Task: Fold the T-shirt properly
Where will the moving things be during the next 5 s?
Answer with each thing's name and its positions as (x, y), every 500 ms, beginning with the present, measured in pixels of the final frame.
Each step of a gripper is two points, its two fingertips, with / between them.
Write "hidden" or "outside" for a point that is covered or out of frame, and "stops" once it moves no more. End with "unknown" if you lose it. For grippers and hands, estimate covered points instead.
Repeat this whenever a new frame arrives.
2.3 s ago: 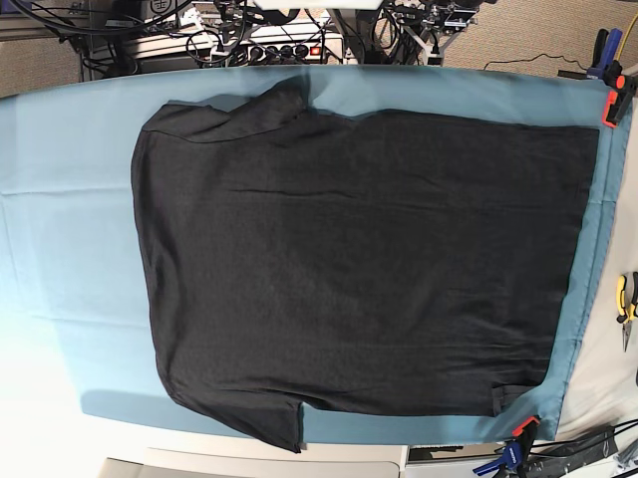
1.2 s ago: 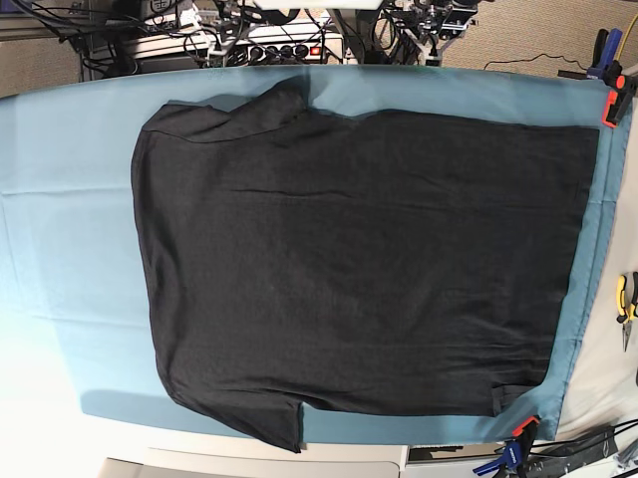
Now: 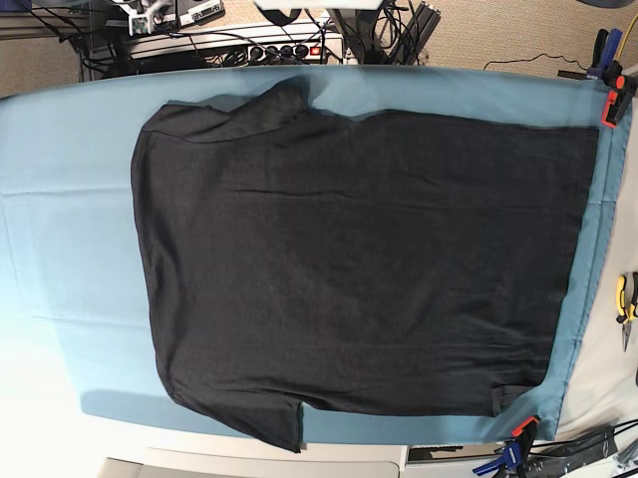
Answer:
robot's left gripper: outside (487, 27)/(468, 19) (550, 129)/(529, 124) (534, 154)/(514, 145) (539, 159)/(519, 149) (536, 157)/(516, 147) (530, 155)/(511, 144) (528, 151)/(510, 141) (528, 153)/(510, 143) (528, 153)/(510, 143) (530, 159)/(511, 149)
robot's right gripper: (166, 10)/(154, 10) (144, 64)/(131, 65) (122, 98)/(108, 96) (126, 98)/(113, 95) (259, 127)/(249, 128) (183, 144)/(172, 141) (154, 152)/(151, 145) (156, 112)/(152, 105) (154, 115)/(147, 108) (185, 127)/(177, 121) (160, 122)/(156, 114)

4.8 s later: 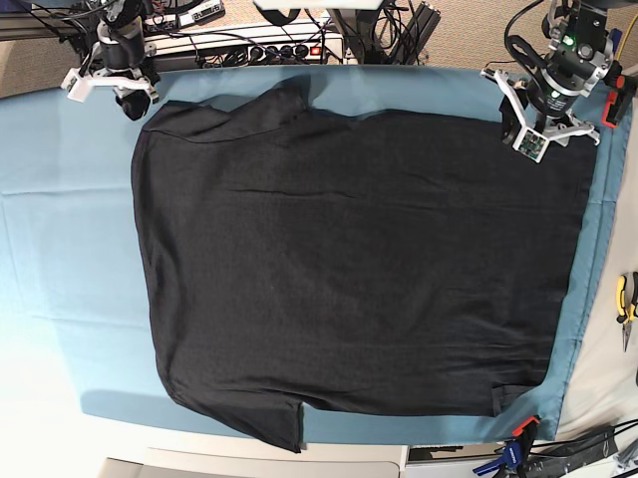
robot's left gripper: (529, 153)/(510, 143) (530, 157)/(511, 147) (530, 158)/(511, 147) (513, 168)/(496, 164) (597, 169)/(581, 170) (603, 153)/(588, 158) (618, 149)/(603, 155) (612, 148)/(597, 153) (609, 154)/(593, 157) (607, 145)/(592, 150) (601, 146)/(587, 151)
robot's right gripper: (151, 115)/(144, 107) (174, 128)/(171, 122) (183, 107)/(182, 105) stops

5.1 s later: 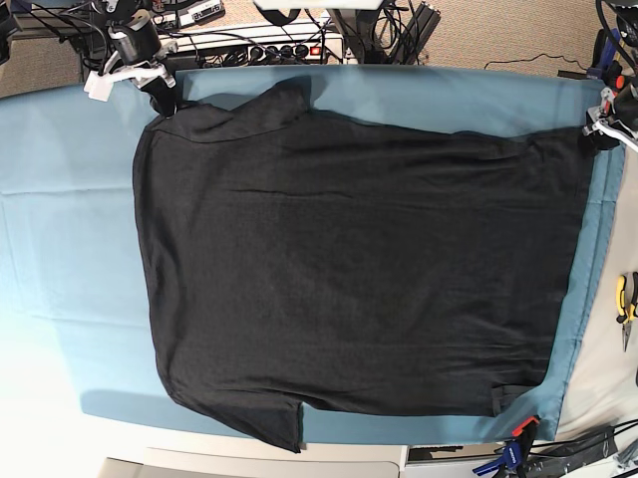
black T-shirt: (350, 262) (350, 262) (350, 262) (350, 262) (351, 261) (345, 255) (340, 241) (339, 228) (334, 216) (330, 204) (331, 201)
robot's left gripper: (601, 146)/(587, 151) (588, 145)/(575, 150) (583, 143)/(570, 146) (578, 144)/(577, 144) (578, 142)/(577, 143) (575, 127)/(574, 127) (582, 117)/(581, 117) (598, 100)/(597, 100) (594, 90)/(593, 90) (590, 73)/(589, 73) (595, 66)/(594, 66)
robot's right gripper: (182, 104)/(182, 104) (182, 104)/(182, 104) (182, 104)/(182, 104) (182, 104)/(181, 104) (193, 102)/(192, 102) (155, 76)/(154, 76) (128, 63)/(127, 63) (127, 47)/(126, 47) (88, 46)/(87, 46) (91, 30)/(90, 30) (93, 29)/(92, 29)

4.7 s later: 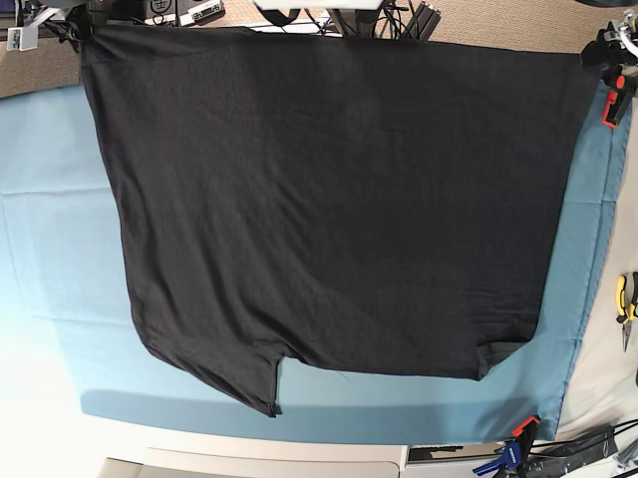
black T-shirt: (331, 201) (331, 201) (330, 206) (328, 234) (329, 241) (329, 248) (330, 253) stops
robot's left gripper: (593, 66)/(592, 66) (594, 67)/(593, 67) (595, 105)/(594, 104) (610, 150)/(609, 150) (564, 161)/(563, 160) (582, 197)/(581, 197) (594, 204)/(592, 203) (600, 207)/(598, 207) (542, 206)/(541, 206) (563, 217)/(562, 216) (567, 217)/(565, 216)
robot's right gripper: (91, 26)/(90, 26) (93, 38)/(92, 38) (92, 74)/(91, 74) (79, 133)/(78, 133) (121, 177)/(120, 177) (113, 192)/(112, 192) (121, 215)/(120, 214) (147, 223)/(146, 223) (156, 222)/(155, 222) (141, 212)/(140, 212) (117, 208)/(116, 207)

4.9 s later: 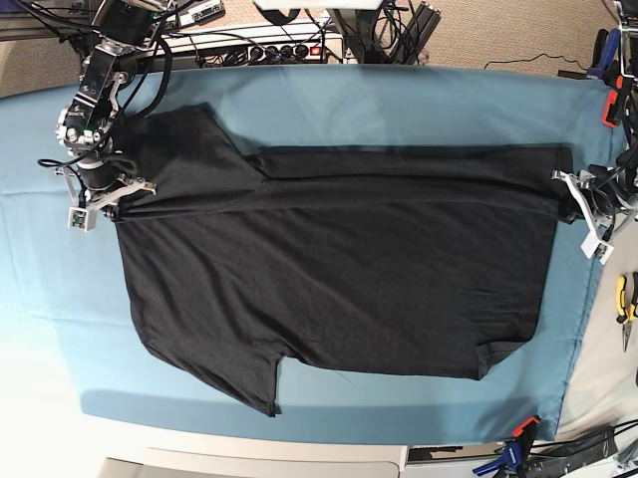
robot's left gripper: (567, 216)/(565, 216) (577, 225)/(575, 225) (577, 235)/(575, 235) (593, 240)/(570, 233) (620, 253)/(597, 248) stops
robot's right gripper: (123, 208)/(122, 208) (112, 208)/(111, 208) (114, 206)/(113, 206) (143, 210)/(121, 209) (126, 214)/(99, 219) (131, 128)/(104, 139) (124, 100)/(99, 109) (144, 107)/(120, 108) (146, 110)/(128, 105) (134, 127)/(117, 118) (138, 139)/(126, 128)

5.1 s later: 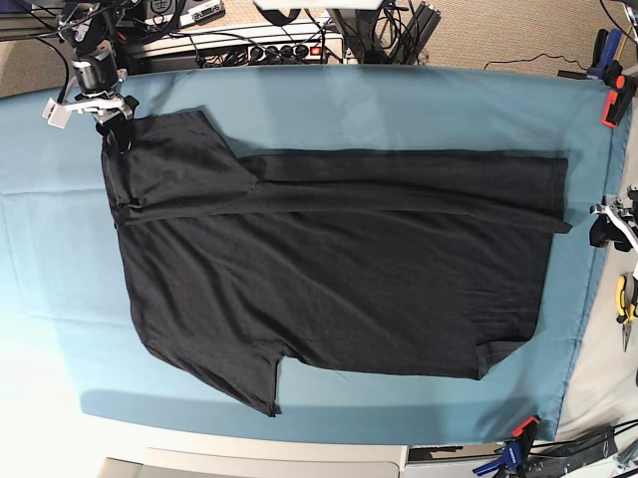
robot's left gripper: (619, 249)/(597, 245) (620, 248)/(598, 244) (620, 248)/(598, 244) (620, 248)/(598, 245) (622, 248)/(600, 244) (622, 249)/(600, 245) (622, 249)/(600, 245) (622, 245)/(600, 241) (600, 227)/(579, 225) (572, 195)/(551, 194) (574, 188)/(553, 188)
robot's right gripper: (140, 139)/(128, 128) (147, 132)/(136, 122) (158, 124)/(157, 123) (184, 163)/(184, 163) (222, 222)/(221, 222) (210, 246)/(209, 246) (216, 252)/(200, 252) (210, 244)/(191, 245) (76, 170)/(56, 161) (77, 129)/(62, 117) (90, 140)/(78, 127)

